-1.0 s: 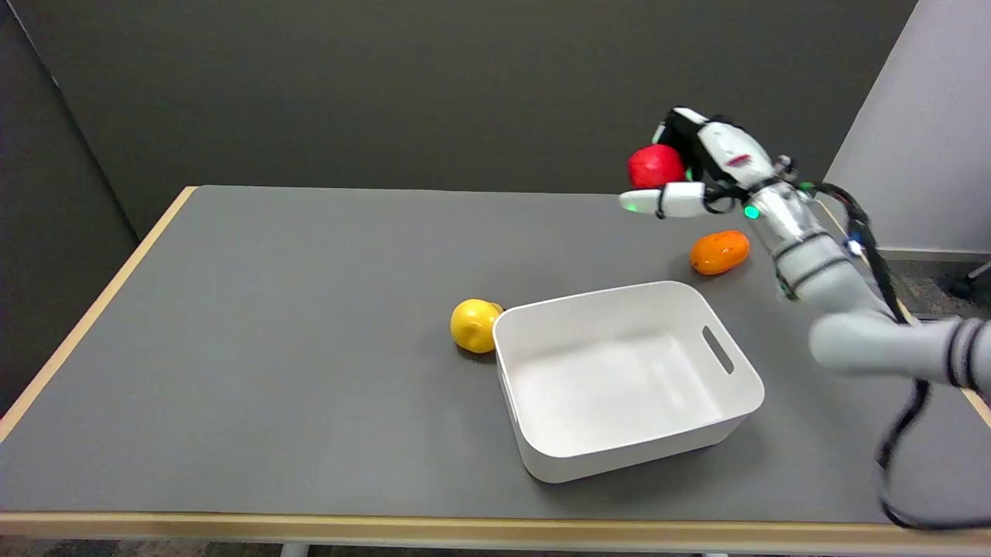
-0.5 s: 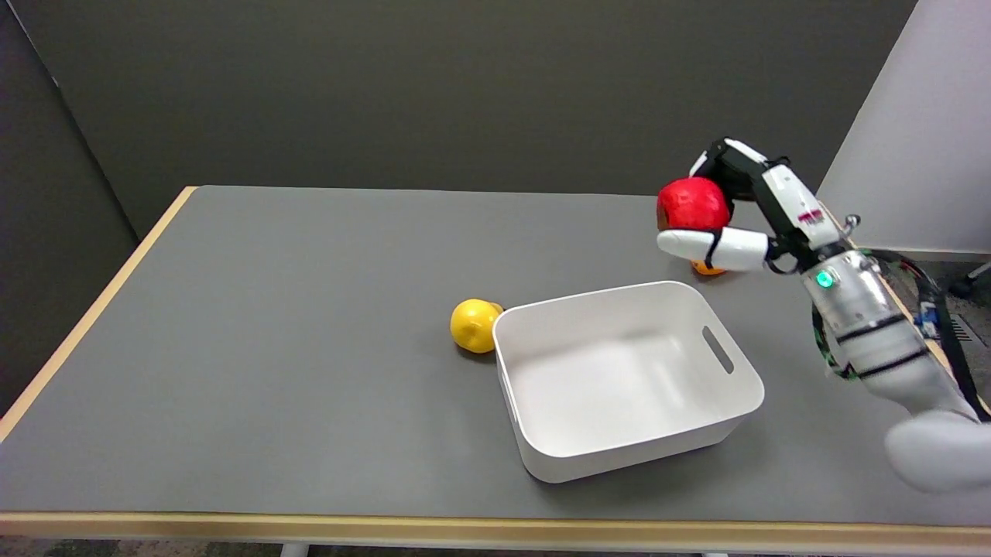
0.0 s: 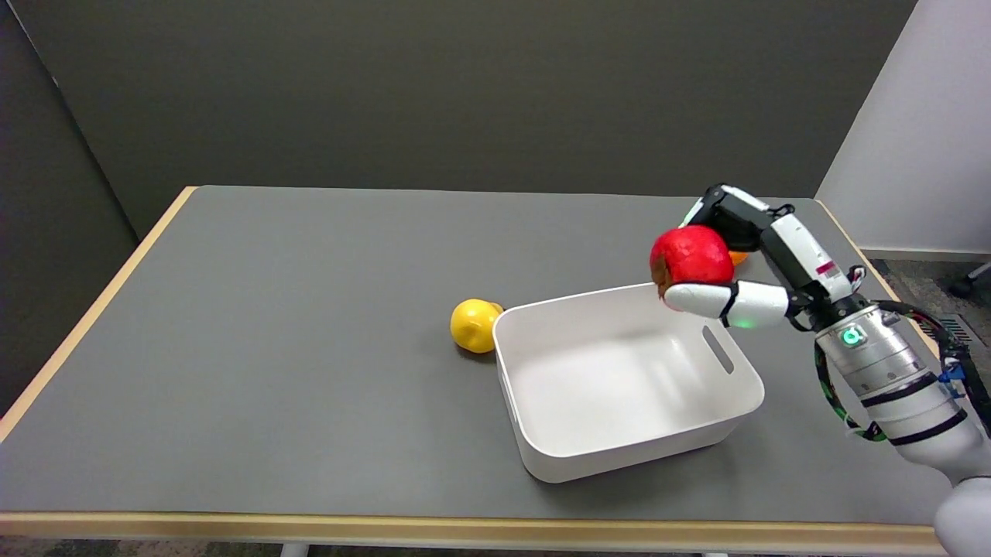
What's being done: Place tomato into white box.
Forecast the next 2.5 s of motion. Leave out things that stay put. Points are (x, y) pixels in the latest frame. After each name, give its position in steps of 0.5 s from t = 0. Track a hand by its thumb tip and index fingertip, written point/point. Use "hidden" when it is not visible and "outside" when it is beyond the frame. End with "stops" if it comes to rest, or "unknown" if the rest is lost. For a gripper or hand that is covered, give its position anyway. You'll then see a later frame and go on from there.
red tomato: (691, 265) (667, 296) (672, 292) (681, 331) (688, 357) (694, 382)
white robot hand: (667, 296)/(681, 227) (647, 322)/(655, 255) (663, 314)/(644, 249) (686, 311)/(669, 238) (763, 269)/(746, 200) (839, 227)/(824, 161)

